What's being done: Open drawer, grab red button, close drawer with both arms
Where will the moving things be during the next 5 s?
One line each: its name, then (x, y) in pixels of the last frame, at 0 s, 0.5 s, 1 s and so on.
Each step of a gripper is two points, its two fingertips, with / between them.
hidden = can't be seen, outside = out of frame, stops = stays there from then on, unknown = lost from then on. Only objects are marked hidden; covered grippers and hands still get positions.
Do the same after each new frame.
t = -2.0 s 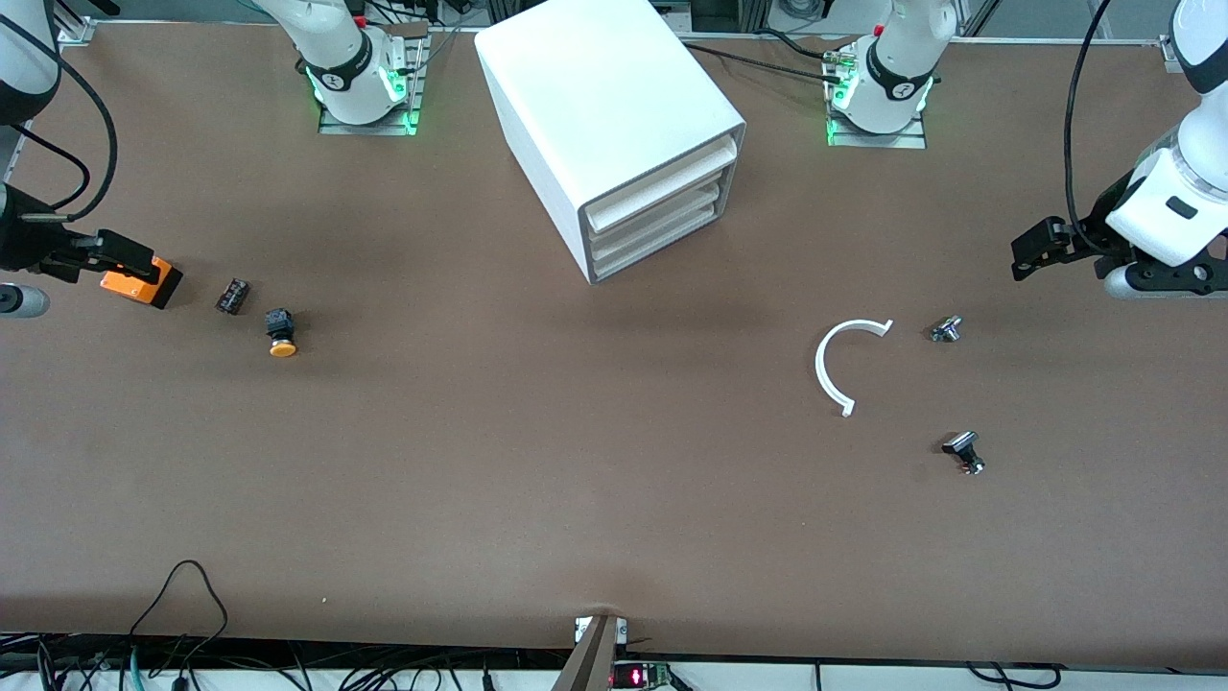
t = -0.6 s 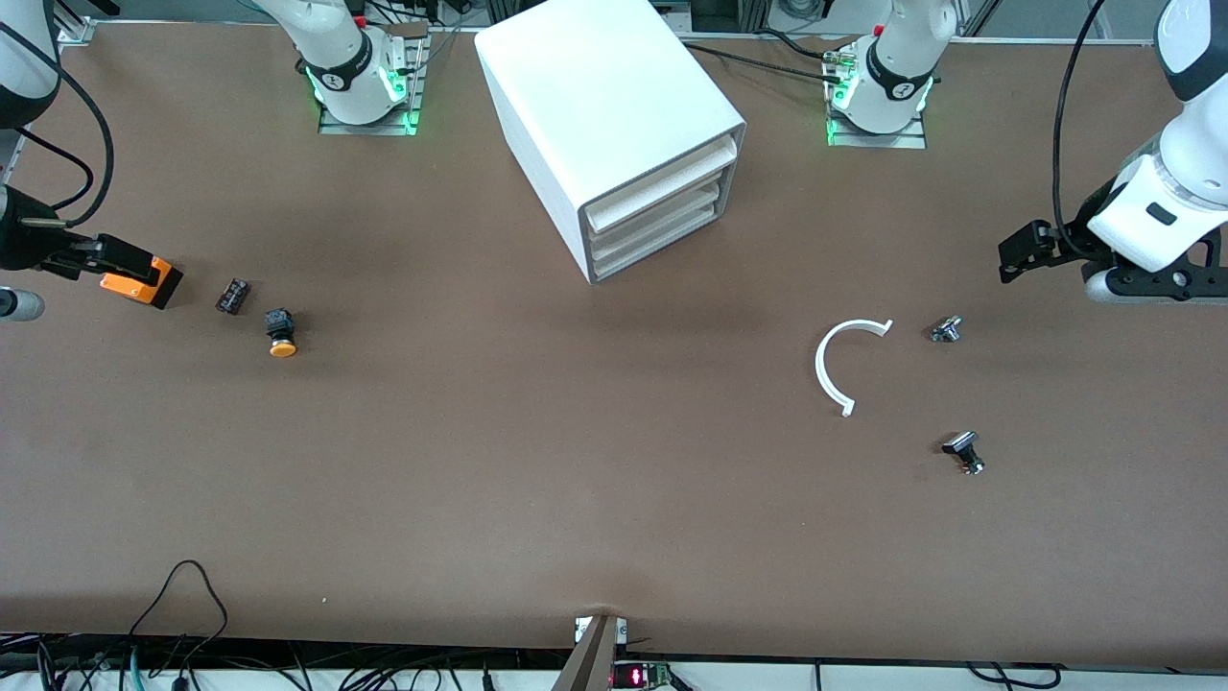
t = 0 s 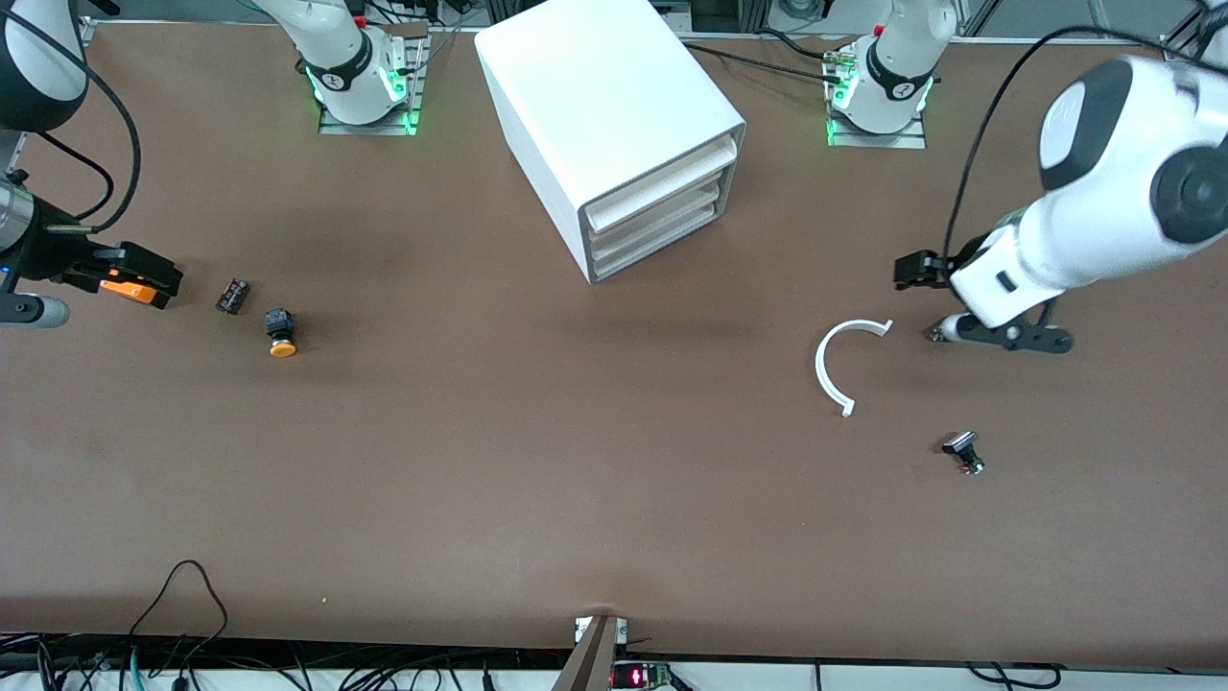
white drawer: (629, 155) (629, 155) (629, 155) (629, 155) (629, 155) (636, 167) (673, 226) (681, 240) stops
red push button: hidden hidden hidden hidden hidden (641, 209) (681, 266) (689, 280) stops
robot's left gripper: (900, 282)/(965, 292) (777, 273)/(820, 278) (696, 228)/(729, 238) (673, 192)/(702, 205) (669, 180)/(687, 187) (675, 193)/(685, 197) (724, 260)/(730, 262) (739, 289)/(755, 291) (793, 314)/(833, 331) (900, 302)/(956, 327) (976, 255)/(1049, 278)
robot's right gripper: (101, 286)/(172, 289) (172, 309)/(240, 306) (198, 325)/(264, 321) (238, 351)/(303, 344) (274, 353)/(339, 342) (298, 353)/(362, 340) (309, 365)/(374, 347) (367, 373)/(431, 347) (493, 358)/(540, 308) (612, 316)/(635, 257) (663, 297)/(673, 243)

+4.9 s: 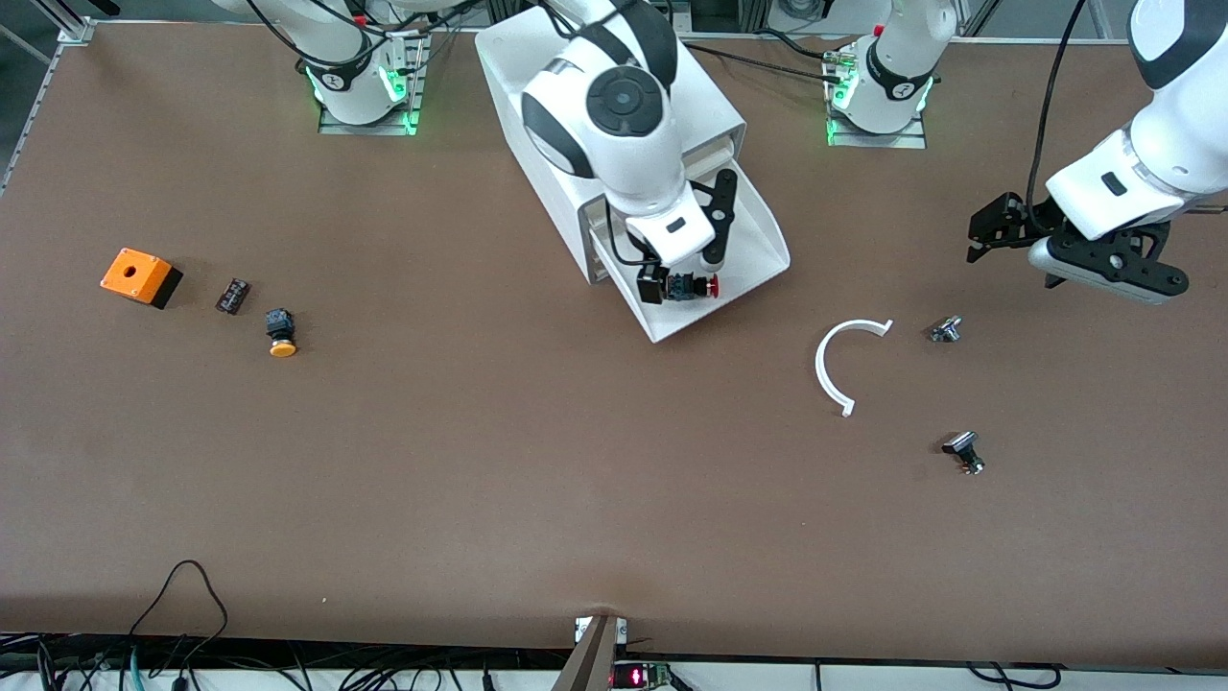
red push button: (693, 286) (693, 286) (693, 286) (693, 286) (697, 284) (692, 283) (578, 341) (468, 376) (393, 386) (369, 375) (356, 359)
robot's left gripper: (970, 257)/(1042, 281) (979, 255)/(1053, 274) (980, 252)/(1053, 269) (979, 251)/(1053, 269) (979, 251)/(1053, 269) (979, 251)/(1053, 268) (976, 254)/(1049, 271) (937, 279)/(999, 296) (853, 329)/(911, 327) (779, 345)/(828, 329) (730, 317)/(777, 297)
robot's right gripper: (658, 296)/(670, 241) (675, 293)/(680, 243) (673, 303)/(676, 254) (679, 304)/(679, 267) (684, 297)/(684, 276) (676, 297)/(679, 274) (556, 352)/(570, 330) (439, 371)/(462, 357) (363, 380)/(388, 372) (328, 368)/(353, 363) (330, 347)/(353, 344)

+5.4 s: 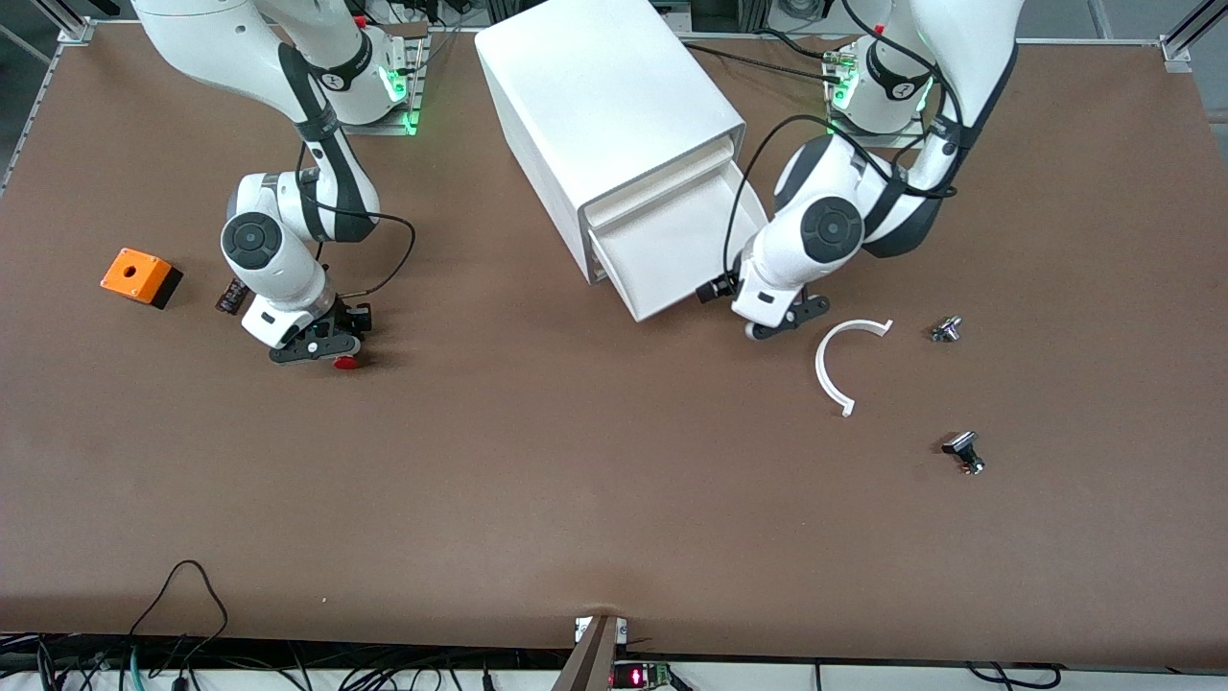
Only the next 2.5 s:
white drawer: (670, 225) (635, 166) (630, 156) stops
robot's left gripper: (708, 294)/(753, 275) (668, 242)/(715, 228) (659, 224)/(707, 213) (756, 298)/(804, 286) (897, 305)/(957, 306) (963, 273)/(1031, 273)
robot's right gripper: (329, 341)/(356, 336) (300, 347)/(353, 340) (274, 356)/(333, 348) (233, 352)/(296, 345) (131, 301)/(196, 301) (93, 283)/(165, 287)

